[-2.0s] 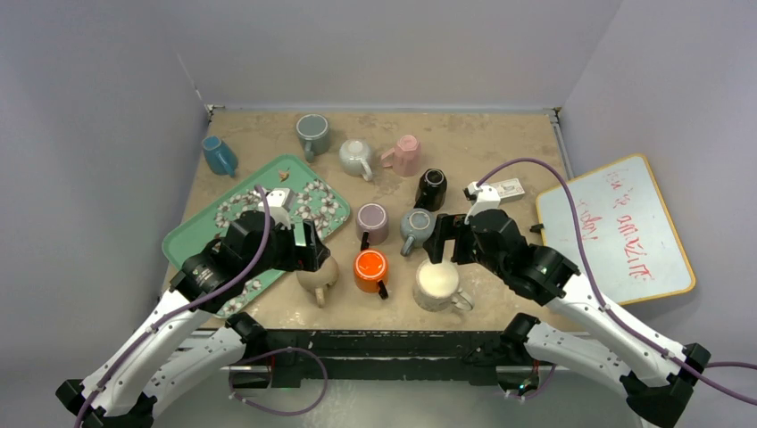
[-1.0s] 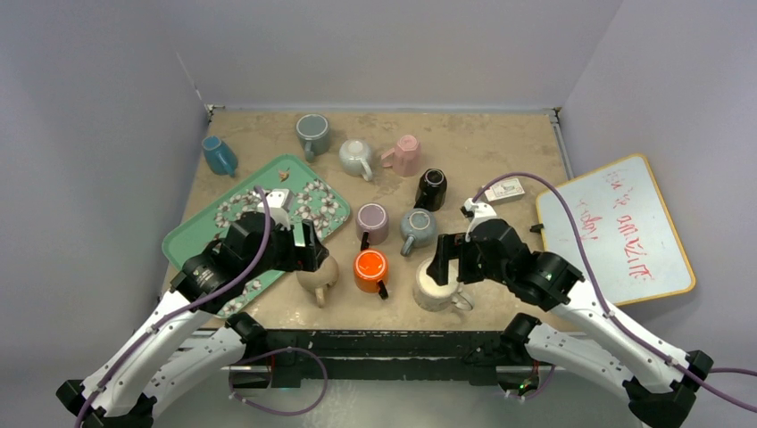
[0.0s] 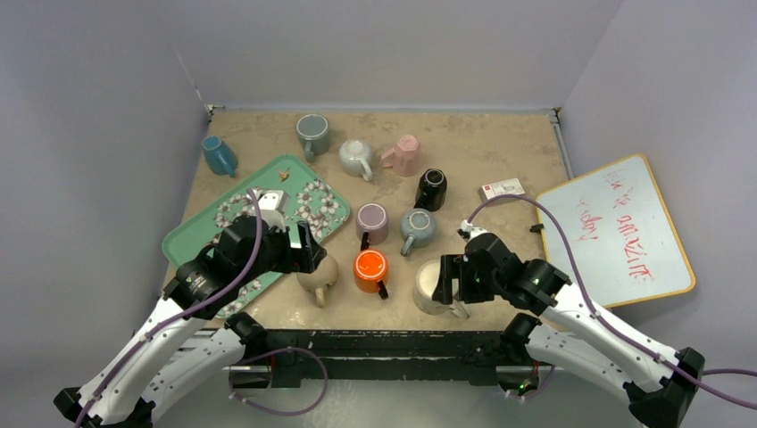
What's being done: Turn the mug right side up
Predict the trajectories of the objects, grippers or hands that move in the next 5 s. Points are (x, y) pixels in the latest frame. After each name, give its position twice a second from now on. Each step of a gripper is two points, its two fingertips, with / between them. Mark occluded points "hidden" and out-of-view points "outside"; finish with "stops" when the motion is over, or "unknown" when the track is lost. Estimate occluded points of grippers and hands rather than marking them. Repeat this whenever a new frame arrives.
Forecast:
cream floral mug with green interior: (436, 287) (434, 288) (434, 288) (434, 287) (432, 278) (432, 275) (431, 270) (431, 267) stops
robot's right gripper: (434, 296)/(460, 294) (433, 301)/(455, 299) (433, 305)/(453, 302) (439, 311)/(460, 308) (442, 304)/(455, 302) (440, 297)/(453, 295) (438, 292)/(451, 290) (436, 287)/(447, 286) stops

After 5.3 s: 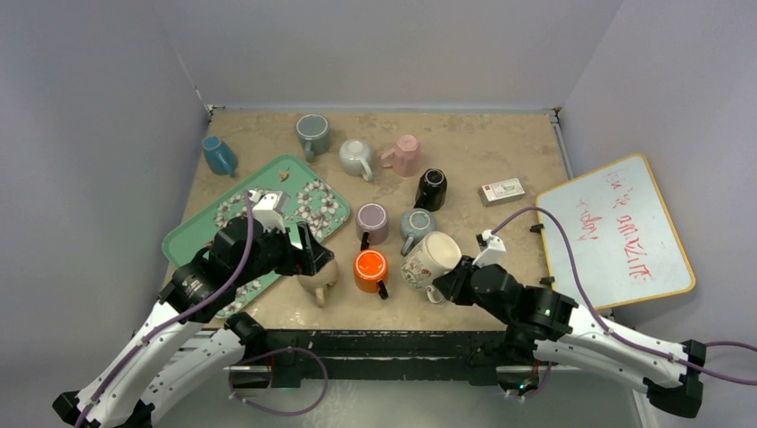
cream floral mug with green interior: (431, 261) (423, 248) (389, 223) (354, 201) (346, 196) (344, 196) (347, 199) (353, 204) (352, 223) (337, 255) (332, 254)
orange mug with black handle: (371, 272) (371, 272) (371, 272) (371, 272) (371, 272) (371, 272) (371, 272) (371, 272) (380, 282) (396, 302) (396, 303)
round tan mug: (317, 275) (317, 275) (317, 275) (317, 275) (317, 275) (317, 275) (317, 275) (317, 275) (306, 281) (284, 293) (284, 293)
robot's left gripper: (305, 251)/(333, 254) (328, 257)/(349, 257) (343, 254)/(355, 253) (354, 235)/(358, 237) (357, 228)/(357, 232) (359, 233)/(358, 235) (357, 236)/(355, 238) (358, 245)/(357, 245) (353, 236)/(353, 236) (346, 215)/(347, 215) (317, 229)/(337, 229)
robot's right gripper: (435, 280)/(439, 281) (429, 270)/(433, 270) (385, 234)/(388, 234) (359, 223)/(361, 223) (355, 221)/(356, 221) (354, 227)/(355, 227) (352, 232)/(353, 233) (356, 239)/(357, 240) (365, 236)/(369, 237) (369, 227)/(378, 226) (375, 240)/(390, 233)

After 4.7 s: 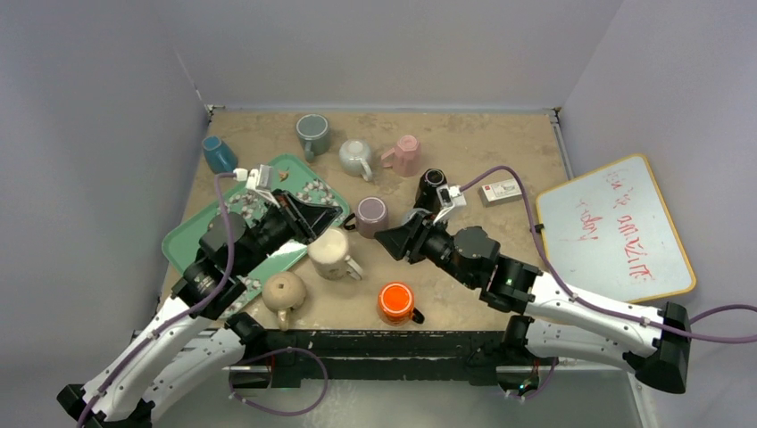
cream floral mug with green interior: (332, 254) (332, 254) (332, 254) (332, 254) (332, 254) (333, 254) (343, 230) (348, 210) (339, 200) stops
robot's left gripper: (338, 207)/(341, 208) (296, 236)/(325, 233) (251, 238)/(280, 231) (242, 244)/(271, 237) (240, 245)/(269, 237) (243, 248)/(271, 240) (268, 253)/(293, 247) (298, 254)/(318, 251) (337, 247)/(352, 246) (346, 236)/(350, 237) (350, 232)/(349, 232)
robot's right gripper: (376, 232)/(388, 230) (359, 249)/(376, 240) (337, 267)/(356, 255) (339, 272)/(354, 262) (339, 271)/(352, 263) (343, 268)/(348, 265) (346, 261)/(351, 259) (350, 229)/(354, 229) (346, 216)/(348, 217) (347, 224)/(348, 225) (347, 223)/(348, 225)

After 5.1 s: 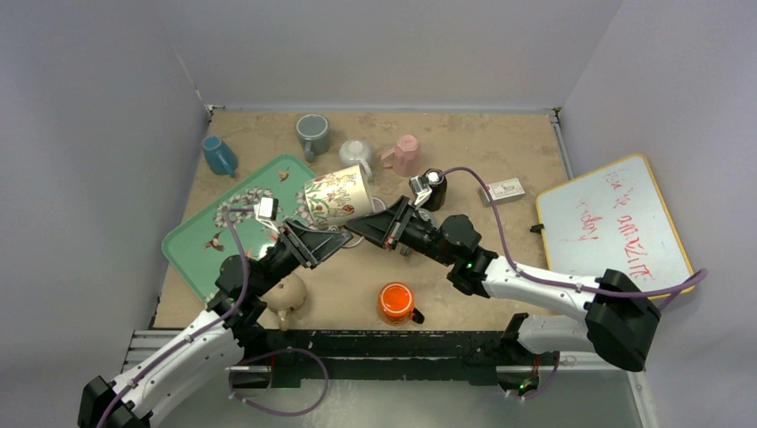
cream floral mug with green interior: (338, 197) (342, 201) (342, 200) (343, 198) (345, 202) (347, 202) (344, 203) (334, 192) (313, 177) (299, 178) (292, 190)
robot's left gripper: (351, 232)/(350, 232) (350, 232)/(349, 232) (349, 230)/(347, 229) (348, 225)/(347, 224) (345, 228)/(345, 227) (345, 227)/(345, 226) (343, 230)/(343, 229) (345, 224)/(346, 223) (322, 205)/(324, 204) (311, 196)/(314, 194) (306, 205)/(310, 203)
robot's right gripper: (347, 224)/(347, 225) (350, 229)/(350, 230) (349, 229)/(349, 231) (348, 229)/(349, 230) (351, 230)/(352, 231) (349, 231)/(350, 233) (349, 232)/(350, 233) (346, 227)/(346, 228) (327, 203)/(329, 205) (325, 191)/(328, 195) (323, 170)/(325, 173)

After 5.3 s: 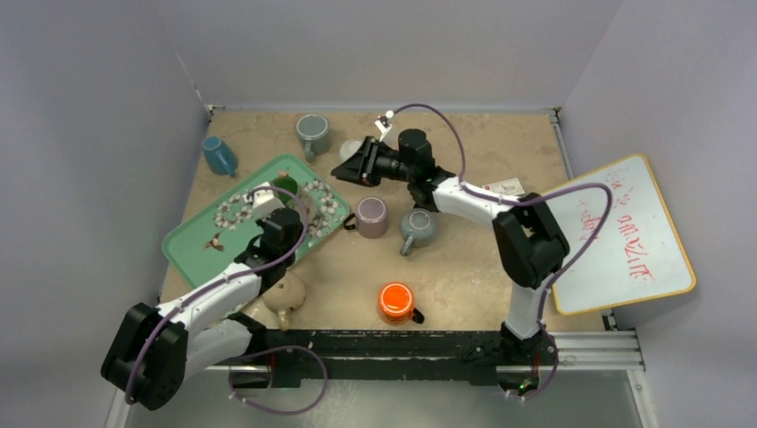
cream floral mug with green interior: (287, 199) (278, 187) (274, 174) (282, 163) stops
orange mug with black handle: (396, 303) (396, 303) (396, 303) (396, 303) (396, 303) (396, 303) (396, 303) (396, 303) (394, 301) (389, 296) (383, 291)
robot's left gripper: (289, 216)/(293, 214) (281, 206)/(285, 204) (279, 186)/(283, 185) (284, 178)/(296, 173) (285, 176)/(296, 171) (287, 176)/(308, 166) (298, 172)/(327, 162) (297, 202)/(328, 205) (290, 213)/(322, 219) (279, 212)/(313, 216) (274, 210)/(309, 214)
robot's right gripper: (332, 172)/(337, 175) (360, 170)/(376, 167) (388, 203)/(405, 195) (394, 214)/(412, 204) (399, 221)/(414, 208) (409, 230)/(431, 219) (415, 265)/(434, 258) (414, 306)/(429, 300) (404, 318)/(418, 307) (395, 311)/(405, 302) (392, 307)/(400, 300)

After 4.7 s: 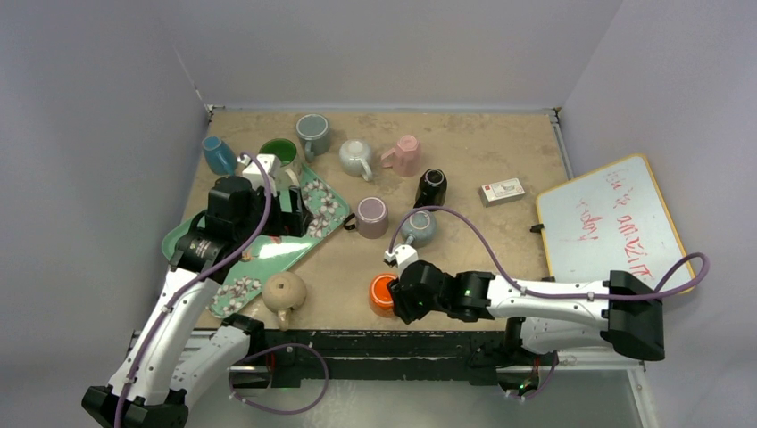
orange mug with black handle: (387, 294) (382, 289) (381, 286) (380, 285) (372, 279) (365, 268) (359, 223) (353, 194) (343, 195) (329, 197) (326, 196)
robot's left gripper: (277, 211)/(312, 215) (273, 211)/(308, 214) (271, 211)/(306, 215) (269, 212)/(305, 215) (273, 218)/(306, 218) (281, 227)/(310, 227) (295, 235)/(317, 239) (315, 239)/(326, 242) (329, 226)/(329, 227) stops
robot's right gripper: (395, 310)/(405, 302) (389, 305)/(398, 298) (390, 299)/(393, 296) (388, 298)/(392, 296) (382, 294)/(386, 292) (368, 279)/(371, 278) (359, 245)/(362, 244) (358, 215)/(361, 214) (346, 224)/(347, 223) (336, 224)/(337, 224) (333, 222)/(333, 222)

